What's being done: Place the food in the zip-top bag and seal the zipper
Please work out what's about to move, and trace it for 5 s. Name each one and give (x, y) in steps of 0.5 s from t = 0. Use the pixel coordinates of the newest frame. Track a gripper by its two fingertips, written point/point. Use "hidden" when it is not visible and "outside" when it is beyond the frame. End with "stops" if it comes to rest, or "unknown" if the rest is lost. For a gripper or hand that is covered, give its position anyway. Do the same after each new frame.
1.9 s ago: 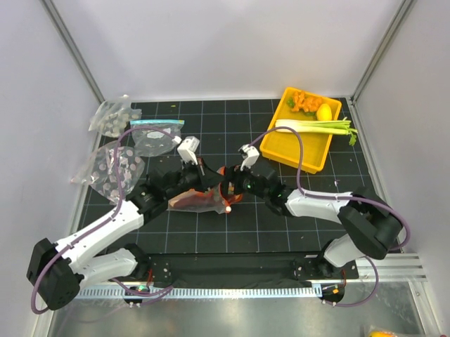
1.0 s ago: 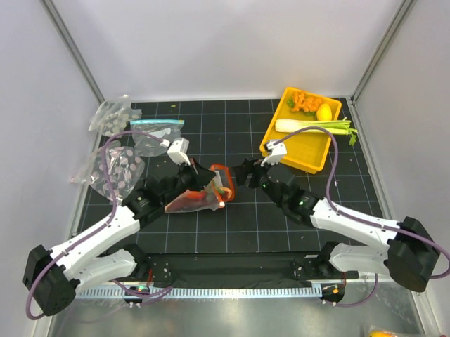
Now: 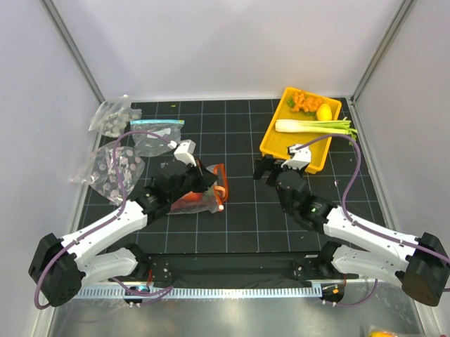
celery stalk: (314, 127) (314, 127) (314, 127) (319, 128) (324, 120) (337, 102) (326, 125) (316, 129) stops
robot's right gripper: (257, 160)/(282, 163) (277, 151)/(301, 159) (307, 138)/(322, 156) (311, 121)/(319, 140) (321, 120)/(324, 124) (339, 96)/(341, 101) (325, 119)/(328, 125) (302, 120)/(315, 135) (250, 162)/(262, 165) (246, 162)/(258, 163) (219, 180)/(230, 175)

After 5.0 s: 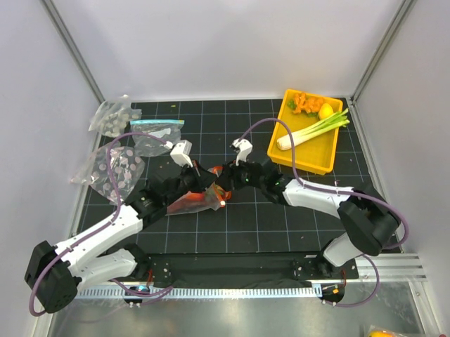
clear zip-top bag with orange zipper: (200, 192) (200, 192) (202, 188) (218, 174) (226, 169) (228, 169) (230, 168) (232, 173) (233, 180) (233, 183) (231, 183)
red-orange toy fruit: (194, 194) (194, 194) (195, 192) (203, 177) (211, 175) (215, 175) (218, 175) (217, 178) (214, 183) (213, 185) hidden
robot's left gripper: (216, 175)/(216, 175) (215, 174)/(215, 174) (214, 174)/(215, 174) (239, 191)/(245, 194) (235, 189)/(250, 200) (247, 201)/(255, 217) (246, 195)/(251, 210) (246, 188)/(246, 188) (224, 170)/(224, 170) (222, 175)/(223, 176) (226, 181)/(228, 182)
robot's right gripper: (217, 181)/(229, 175) (221, 176)/(234, 169) (224, 174)/(224, 174) (248, 159)/(249, 159) (265, 156)/(265, 156) (263, 159)/(264, 159) (261, 159)/(261, 159) (261, 159)/(261, 159) (260, 157)/(268, 159) (258, 157)/(271, 160) (251, 177)/(261, 178)

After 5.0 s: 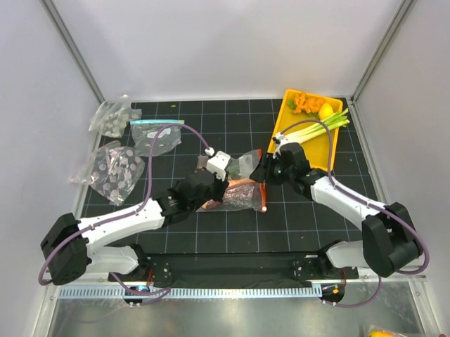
clear zip-top bag with orange zipper: (232, 183) (218, 186) stops
knobbly orange ginger root: (308, 103) (308, 103) (308, 103) (308, 103) (308, 103) (308, 103) (309, 101) (310, 96) (303, 117) (295, 131) (294, 134)
robot's left gripper: (226, 181)/(228, 182) (219, 178)/(221, 179) (217, 178)/(221, 180) (215, 176)/(230, 182) (214, 180)/(236, 187) (216, 179)/(238, 186) (216, 179)/(238, 186) (217, 180)/(239, 187) (212, 178)/(235, 185) stops
robot's right gripper: (251, 177)/(261, 178) (240, 186)/(241, 186) (250, 173)/(266, 174) (287, 131)/(306, 142) (308, 101)/(322, 116) (309, 96)/(321, 111) (310, 100)/(317, 109) (317, 92)/(325, 102) (309, 115)/(313, 120) (291, 141)/(303, 150) (301, 131)/(317, 147)

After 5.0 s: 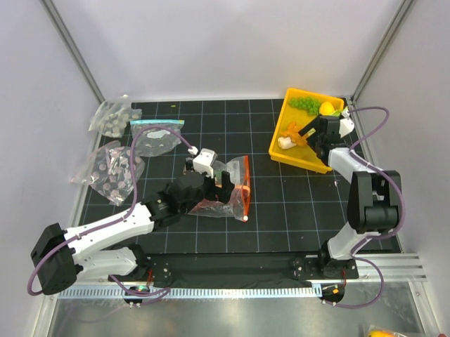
clear zip-top bag with orange zipper: (217, 187) (217, 187) (217, 187) (217, 187) (217, 187) (217, 188) (214, 188) (212, 188) stops
knobbly orange ginger root: (294, 134) (294, 133) (299, 130) (272, 143) (266, 167) (253, 180) (238, 185) (226, 191) (214, 201) stops
robot's left gripper: (210, 176)/(233, 184) (211, 177)/(234, 185) (211, 177)/(234, 185) (213, 177)/(236, 185) (214, 177)/(237, 186) (217, 179)/(240, 187) (218, 179)/(241, 187) (219, 180)/(240, 187) (212, 173)/(236, 179) (210, 172)/(233, 179) (206, 175)/(229, 183)
robot's right gripper: (303, 132)/(318, 148) (304, 134)/(309, 140) (310, 132)/(312, 135) (285, 144)/(288, 146) (281, 166)/(284, 168) (264, 177)/(266, 178) (238, 178)/(241, 178) (230, 180)/(232, 180) (219, 180)/(226, 181) (238, 174)/(245, 175) (238, 194)/(247, 194)

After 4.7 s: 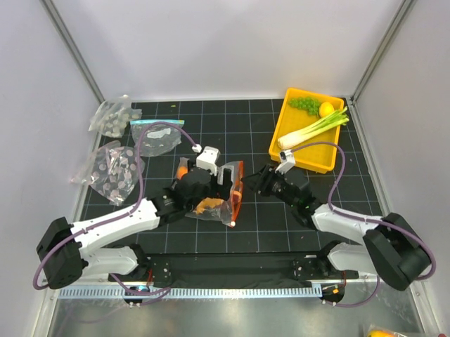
knobbly orange ginger root: (209, 204) (212, 199) (215, 194) (219, 190) (220, 192) (221, 192) (222, 192) (222, 192) (223, 194) (225, 197) (223, 199)
red-orange toy fruit: (186, 176) (190, 176) (193, 177) (197, 178) (201, 178) (203, 178) (203, 179) (203, 179) (203, 184) (204, 189) (203, 188)
robot's left gripper: (209, 175)/(232, 182) (199, 179)/(222, 188) (211, 196)/(229, 211) (226, 209)/(235, 228) (235, 210)/(238, 223) (233, 204)/(237, 216) (228, 198)/(235, 215) (231, 202)/(234, 208) (232, 201)/(232, 201) (227, 202)/(227, 203) (216, 194)/(216, 194)
robot's right gripper: (242, 179)/(250, 180) (227, 211)/(235, 211) (231, 205)/(232, 205) (241, 194)/(241, 194) (239, 197)/(239, 197) (238, 199)/(238, 199) (239, 199)/(239, 199) (239, 201)/(239, 201) (240, 200)/(242, 199) (245, 195)/(252, 192) (237, 201)/(242, 193)

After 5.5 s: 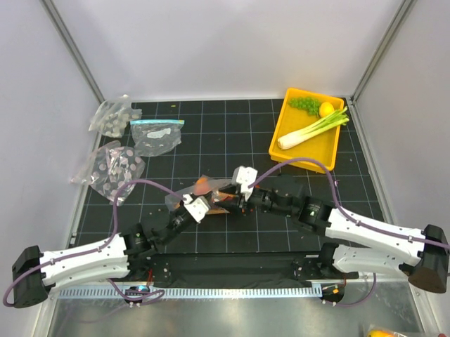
clear zip-top bag with orange zipper: (210, 196) (213, 196) (213, 196) (213, 196) (211, 197) (210, 198) (215, 202) (218, 206) (217, 210) (209, 209) (198, 206)
knobbly orange ginger root: (218, 199) (219, 200) (219, 200) (219, 200) (220, 198) (220, 198) (214, 204) (213, 205) (214, 205) (208, 202) (205, 196)
red-orange toy fruit: (202, 187) (202, 187) (202, 187) (202, 187) (194, 191) (185, 196) (190, 200) (196, 202) (196, 203) (193, 201) (192, 197)
robot's left gripper: (213, 192)/(213, 192) (213, 193)/(213, 193) (212, 193)/(212, 193) (213, 194)/(213, 194) (212, 194)/(212, 194) (200, 193)/(200, 193) (215, 195)/(222, 208) (219, 199)/(225, 212) (224, 209)/(224, 209) (208, 202)/(208, 202) (181, 188)/(181, 188)
robot's right gripper: (215, 202)/(219, 189) (211, 214)/(214, 203) (216, 208)/(219, 197) (214, 206)/(216, 200) (215, 202)/(215, 201) (217, 197)/(217, 196) (226, 199)/(226, 198) (224, 208)/(224, 207) (223, 210)/(223, 209) (219, 203)/(220, 202) (228, 194)/(228, 193)

